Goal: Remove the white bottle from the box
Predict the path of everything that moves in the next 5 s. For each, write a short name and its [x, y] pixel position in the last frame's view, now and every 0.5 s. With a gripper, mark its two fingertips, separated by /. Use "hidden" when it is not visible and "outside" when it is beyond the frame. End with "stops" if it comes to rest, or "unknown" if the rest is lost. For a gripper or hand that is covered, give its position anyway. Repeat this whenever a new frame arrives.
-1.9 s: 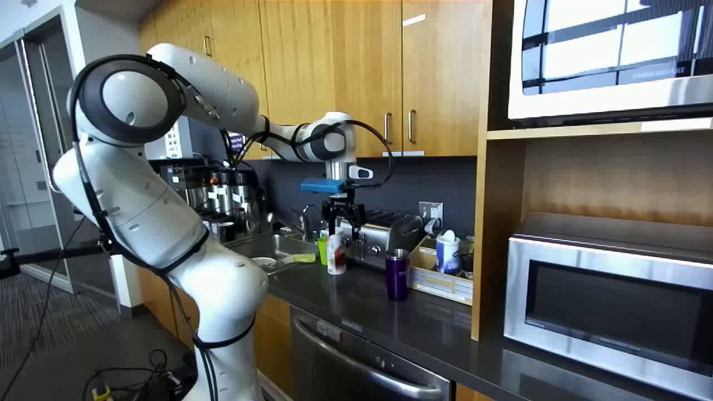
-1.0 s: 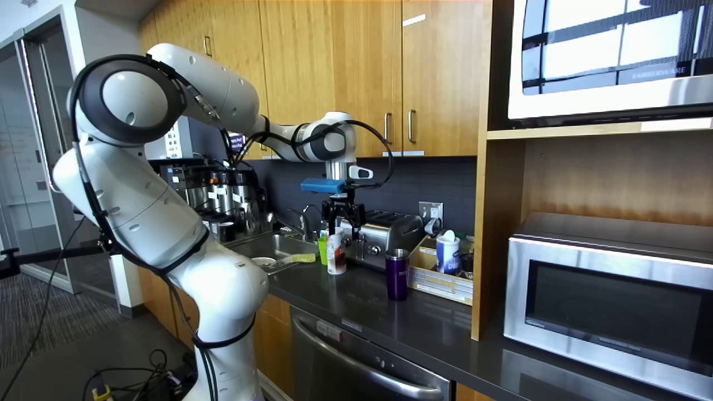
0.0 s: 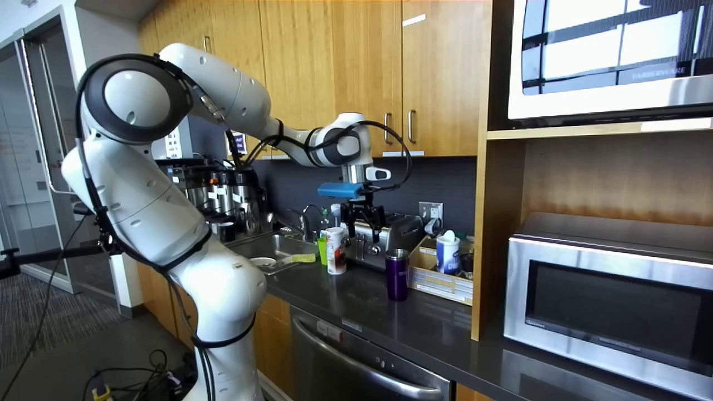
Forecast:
gripper: [376, 242]/[353, 237] [389, 242]/[367, 237] [406, 235]/[384, 231] [424, 233]/[400, 230] [430, 233]/[406, 231] [435, 238]/[411, 235] [443, 237]/[419, 235] [450, 237]/[426, 234] stops

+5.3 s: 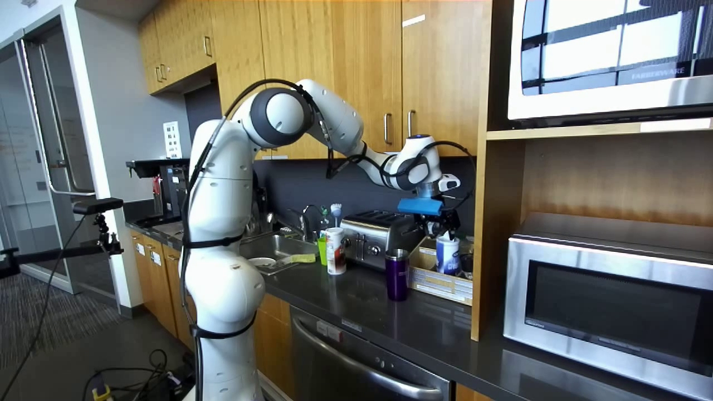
white wipes bottle with blue label: [448, 262] [448, 262] [448, 262] [448, 262] [448, 262] [449, 262] [449, 262] [449, 260] [450, 256] [450, 250] [450, 245]
gripper: [451, 238]/[428, 234] [452, 240]/[428, 236] [455, 242]/[431, 239] [455, 245]/[431, 242] [460, 244]/[436, 242] [461, 244]/[440, 242] [461, 244]/[440, 242] [461, 241]/[440, 240] [462, 235]/[441, 234] [463, 228]/[441, 228] [463, 222]/[440, 222]

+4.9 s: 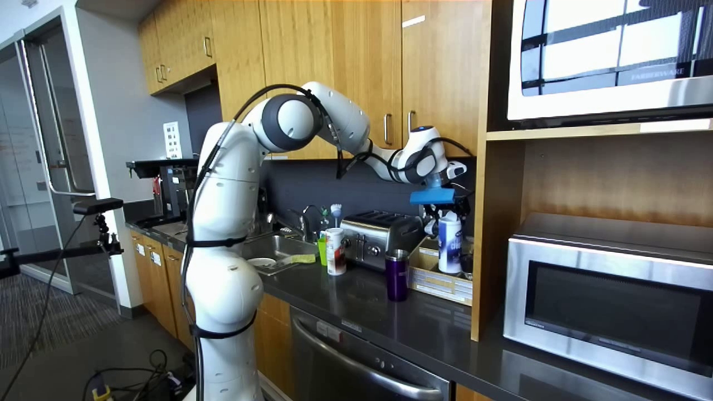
white wipes bottle with blue label: [450, 245] [449, 243] [449, 244] [448, 244] [448, 245] [450, 245] [447, 245] [441, 249] [437, 256] [435, 265] [432, 269]
gripper: [463, 223]/[440, 223] [462, 221]/[440, 221] [460, 221]/[438, 221] [461, 222]/[438, 221] [463, 223]/[440, 222] [467, 222]/[443, 221] [464, 221]/[440, 220] [458, 226]/[434, 224] [454, 235]/[431, 232] [452, 243]/[428, 240] [450, 249]/[426, 245]

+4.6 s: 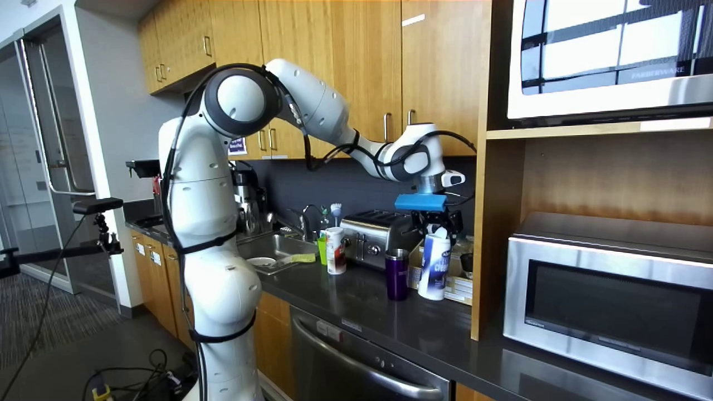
white wipes bottle with blue label: [435, 266] [431, 270] [428, 274] [425, 277] [422, 281] [421, 284] [419, 287] [416, 292] [415, 295] stops
gripper: [452, 244]/[428, 241] [449, 250]/[425, 246] [444, 252]/[419, 248] [442, 254]/[417, 251] [439, 259]/[415, 255] [438, 262]/[413, 258] [436, 265]/[412, 261] [433, 269]/[409, 264] [431, 274]/[407, 268] [432, 274]/[407, 268] [433, 267]/[406, 261]

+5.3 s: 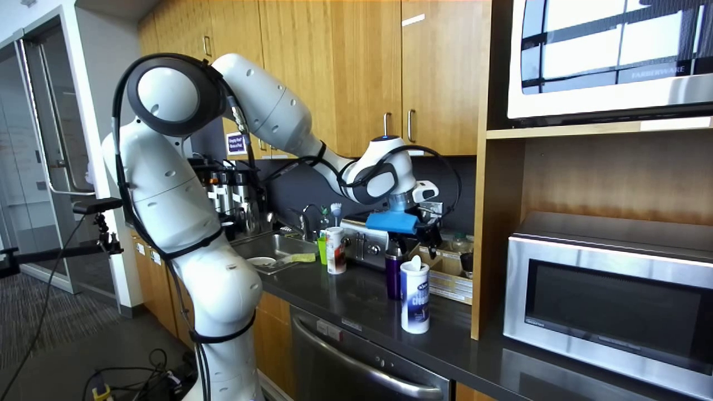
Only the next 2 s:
gripper: [433, 258]/[406, 254] [433, 243]/[406, 240] [424, 238]/[397, 234] [414, 238]/[387, 233] [412, 242]/[385, 237]

